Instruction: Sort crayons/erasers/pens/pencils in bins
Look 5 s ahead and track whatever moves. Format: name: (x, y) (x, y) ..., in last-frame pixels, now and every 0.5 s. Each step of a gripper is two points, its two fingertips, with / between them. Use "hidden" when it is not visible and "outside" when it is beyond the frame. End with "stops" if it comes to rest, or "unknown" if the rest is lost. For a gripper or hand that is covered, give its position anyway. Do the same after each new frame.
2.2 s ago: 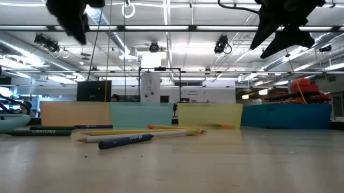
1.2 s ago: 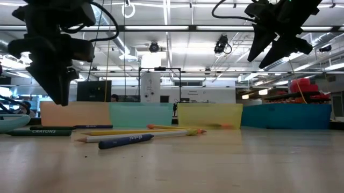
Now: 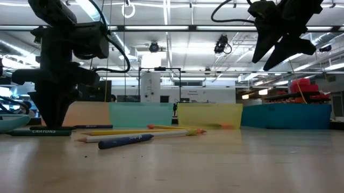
dark green crayon: (53, 128) (54, 128) (54, 128) (58, 126) (71, 108) (81, 88) hidden hidden hidden hidden hidden
robot's left gripper: (56, 132)/(51, 132) (56, 132)/(53, 132) (55, 132)/(53, 132) (57, 130)/(55, 130) (76, 107)/(74, 107) (81, 88)/(80, 87) (97, 85)/(98, 85) (87, 104)/(88, 104) (88, 109)/(89, 109) (84, 105)/(86, 105) (92, 84)/(95, 82)

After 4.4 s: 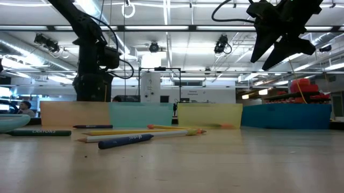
dark purple crayon: (93, 127) (93, 127) (93, 127) (93, 127) (93, 127) (93, 127) (93, 127) (93, 127) (103, 116) (93, 96) (87, 86)
robot's left gripper: (84, 107)/(85, 107) (88, 89)/(92, 88) (100, 78)/(103, 75) (96, 94)/(96, 91) (86, 110)/(87, 108) (91, 123)/(91, 123) (89, 130)/(90, 130) (88, 130)/(89, 130) (102, 118)/(102, 117) (89, 94)/(88, 94) (86, 85)/(86, 85)

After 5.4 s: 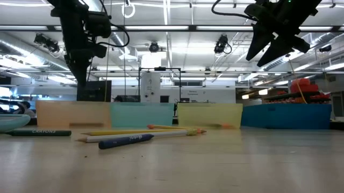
dark purple crayon: (85, 86) (84, 106) hidden hidden hidden hidden hidden hidden hidden hidden hidden
robot's left gripper: (83, 86)/(84, 86) (84, 86)/(86, 84) (85, 85)/(84, 83) (71, 101)/(67, 100) (71, 103)/(68, 104) (65, 114)/(62, 116) (71, 116)/(71, 116) (65, 116)/(65, 116) (60, 115)/(59, 115) (56, 114)/(53, 114) (61, 105)/(58, 105)

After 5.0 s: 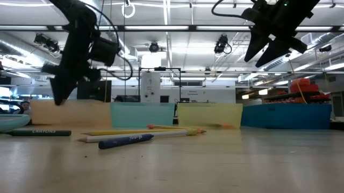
translucent orange bin: (74, 113) (83, 114) (83, 114) (82, 114) (79, 113) (77, 112) (80, 111) (79, 110) (80, 110) (79, 113) (79, 114)
robot's left gripper: (61, 105)/(58, 105) (95, 82)/(94, 81) (95, 90)/(94, 90) (61, 112)/(59, 113) (56, 110)/(55, 111) (48, 108)/(47, 109) (61, 105)/(61, 106) (58, 105)/(57, 106) (57, 105)/(56, 106) (53, 103)/(50, 105) (86, 75)/(88, 72)

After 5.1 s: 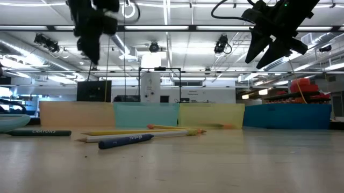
green crayon with white lettering: (39, 133) (39, 133) (39, 133) (39, 133) (39, 133) (39, 133) (39, 133) (41, 133) (42, 131) (50, 120) (57, 109)
robot's left gripper: (96, 65)/(98, 60) (108, 4)/outside (110, 1)/outside (70, 65)/(62, 60) (58, 101)/(51, 98) (47, 123)/(40, 122) (48, 129)/(40, 128) (49, 135)/(43, 135) (48, 136)/(43, 135) (50, 135)/(48, 134) (65, 120)/(64, 119)

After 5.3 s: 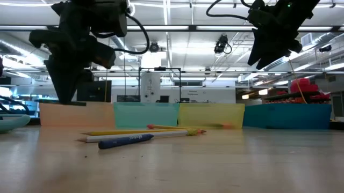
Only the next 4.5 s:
green crayon with white lettering: (62, 102) (73, 97) (80, 94) hidden hidden hidden hidden hidden hidden hidden
robot's left gripper: (66, 104)/(64, 103) (83, 92)/(83, 92) (82, 94)/(82, 94) (82, 88)/(84, 85) (113, 30)/(114, 26) outside outside outside stops
robot's right gripper: (250, 65)/(258, 69) (249, 65)/(258, 69) (248, 64)/(259, 70) (235, 54)/(246, 63) (208, 39)/(213, 52) (178, 75)/(186, 82) (187, 116)/(197, 118) (190, 126)/(199, 126) (189, 128)/(198, 128) (191, 128)/(193, 128)

